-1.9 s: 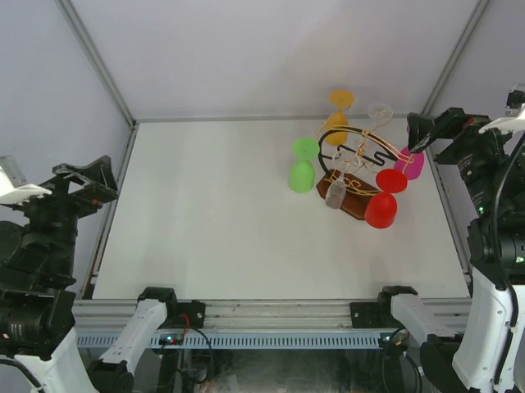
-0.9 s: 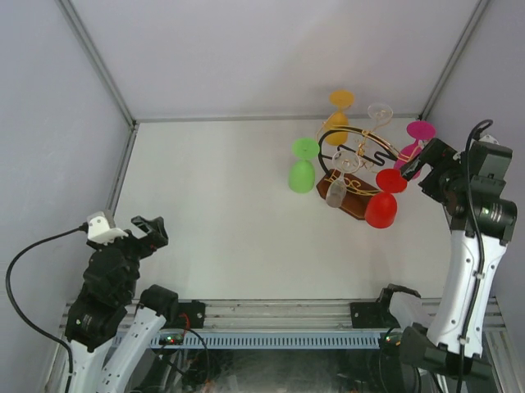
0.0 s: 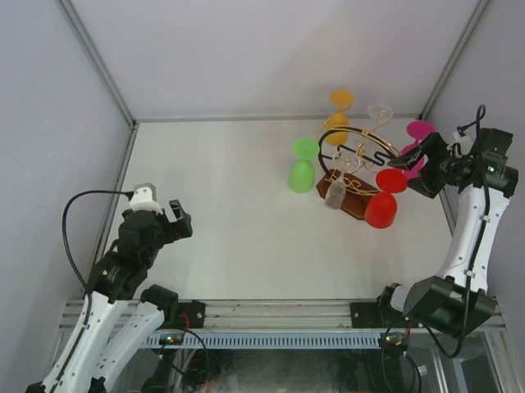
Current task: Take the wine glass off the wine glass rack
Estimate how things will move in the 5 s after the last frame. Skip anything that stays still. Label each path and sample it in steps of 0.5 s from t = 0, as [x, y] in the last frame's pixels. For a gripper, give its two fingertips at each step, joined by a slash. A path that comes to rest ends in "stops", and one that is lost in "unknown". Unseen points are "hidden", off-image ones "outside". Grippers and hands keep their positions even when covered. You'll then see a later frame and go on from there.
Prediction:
robot's right gripper: [390, 164]/[404, 181] [384, 172]/[404, 187] [386, 184]/[406, 197] [389, 180]/[402, 193] [391, 180]/[400, 190] [391, 178]/[399, 186] [386, 174]/[396, 185] [383, 176]/[393, 187] [394, 180]/[402, 188] [401, 183]/[404, 186] [404, 185]/[407, 187]

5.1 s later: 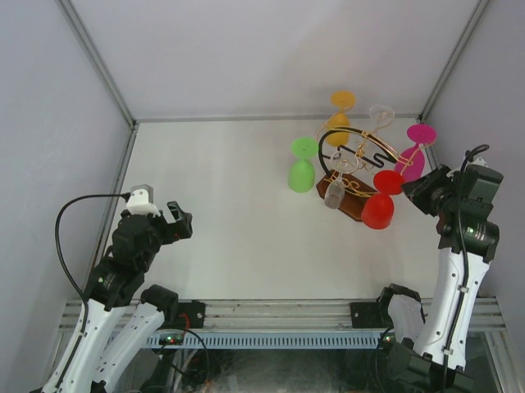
red plastic wine glass: [381, 201] [380, 203] [381, 201] [383, 200] [382, 200] [380, 201] [382, 200] [393, 202] [393, 203] [397, 203] [403, 207]
robot's right gripper: [404, 185]/[407, 188] [400, 185]/[406, 190] [402, 187]/[404, 189] [403, 186]/[404, 188] [403, 188]/[404, 189] [403, 186]/[406, 189] [404, 186]/[405, 187] [404, 183]/[405, 184] [407, 184]/[407, 184] [417, 186]/[417, 186] [422, 187]/[422, 188]

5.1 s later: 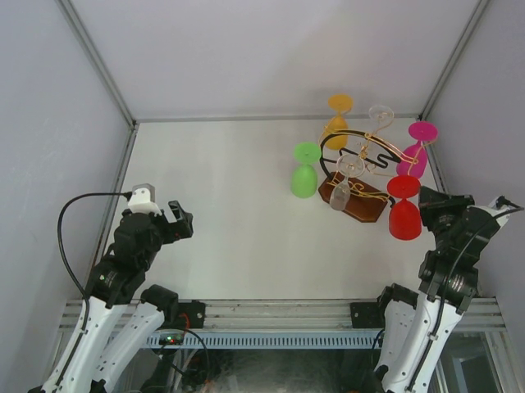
red plastic wine glass: [404, 209] [406, 196] [390, 198] [376, 208] [356, 224] [331, 232] [309, 234] [298, 235] [289, 236] [277, 233] [259, 231]
robot's left gripper: [161, 220]/[190, 215] [161, 220]/[190, 215] [161, 220]/[191, 215] [162, 220]/[191, 215] [200, 213]/[220, 212] [253, 219]/[259, 219] [281, 228]/[285, 228] [279, 226]/[283, 227] [281, 230]/[281, 230] [267, 230]/[267, 230] [255, 230]/[255, 230]
robot's right gripper: [423, 187]/[423, 188] [427, 175]/[428, 175] [404, 171]/[404, 172] [389, 183]/[389, 183] [365, 202]/[366, 202] [336, 212]/[336, 212] [308, 213]/[308, 213] [299, 215]/[300, 215] [298, 218]/[299, 218] [351, 181]/[367, 187] [389, 165]/[398, 178]

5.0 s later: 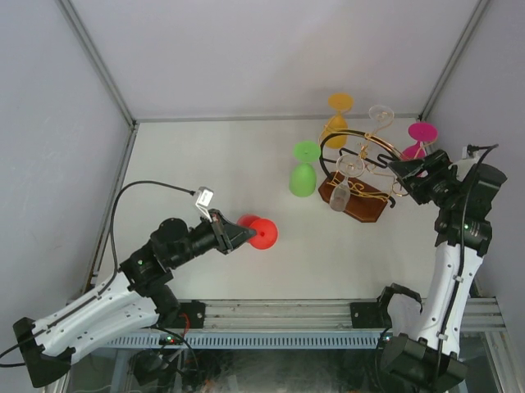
red plastic wine glass: [258, 231] [252, 229] [243, 225] [233, 220] [233, 217] [238, 213] [242, 213] [249, 216] [251, 215] [254, 224] [248, 245]
robot's left gripper: [254, 231]/[254, 231] [251, 230]/[251, 230] [244, 227]/[244, 227] [235, 224]/[235, 224] [231, 222]/[231, 222] [233, 220]/[233, 220] [234, 219]/[234, 219] [240, 223]/[240, 223] [236, 222]/[241, 226] [194, 212]/[213, 216] [202, 217]/[228, 219]
robot's right gripper: [390, 164]/[398, 176] [391, 162]/[399, 174] [390, 157]/[400, 169] [324, 187]/[335, 184] [257, 245]/[268, 233] [246, 232]/[251, 225] [245, 233]/[246, 230] [244, 232]/[244, 230] [246, 233]/[246, 233] [256, 258]/[257, 257] [265, 275]/[264, 274]

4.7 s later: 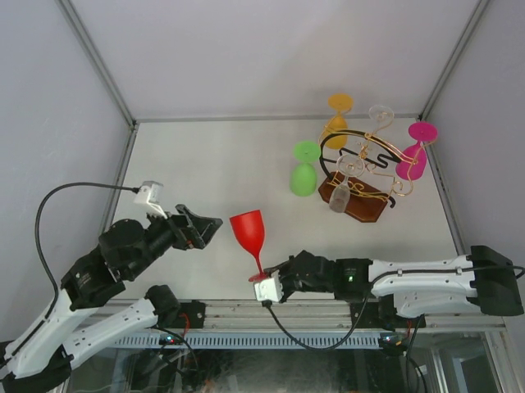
red plastic wine glass: [250, 239] [246, 250] [248, 254] [249, 255] [246, 257] [230, 242] [196, 222] [201, 207] [203, 199] [205, 193] [205, 194]
robot's left gripper: [197, 218]/[220, 219] [213, 215]/[235, 215] [242, 233]/[255, 239] [246, 242]/[253, 247] [249, 253]/[249, 253] [232, 237]/[232, 237] [200, 213]/[200, 213] [209, 196]/[209, 196] [212, 189]/[212, 189] [214, 183]/[214, 183] [213, 184]/[214, 184]
robot's right gripper: [264, 272]/[263, 271] [265, 277]/[265, 276] [267, 280]/[267, 280] [267, 280]/[267, 280] [271, 280]/[270, 279] [273, 278]/[271, 263] [255, 256]/[266, 230] [279, 194]/[304, 178] [288, 213]/[309, 207] [296, 222]/[316, 218] [296, 220]/[316, 218]

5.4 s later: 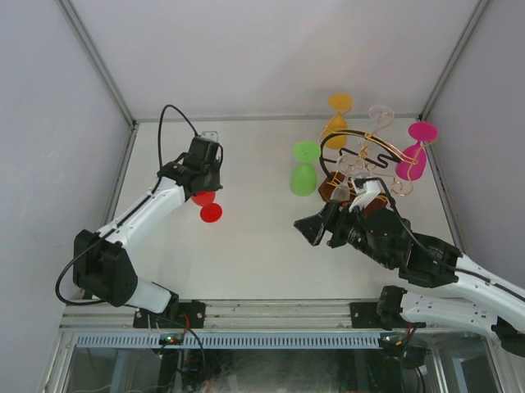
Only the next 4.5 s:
robot's left gripper: [211, 183]/[214, 183] [212, 184]/[219, 185] [188, 175]/[212, 174] [166, 200]/[196, 197] [160, 211]/[190, 205] [155, 212]/[184, 204] stops
robot's right gripper: [297, 221]/[318, 219] [301, 219]/[322, 217] [317, 198]/[340, 197] [356, 171]/[377, 180] [351, 166]/[369, 177] [362, 164]/[374, 174] [359, 164]/[367, 172] stops

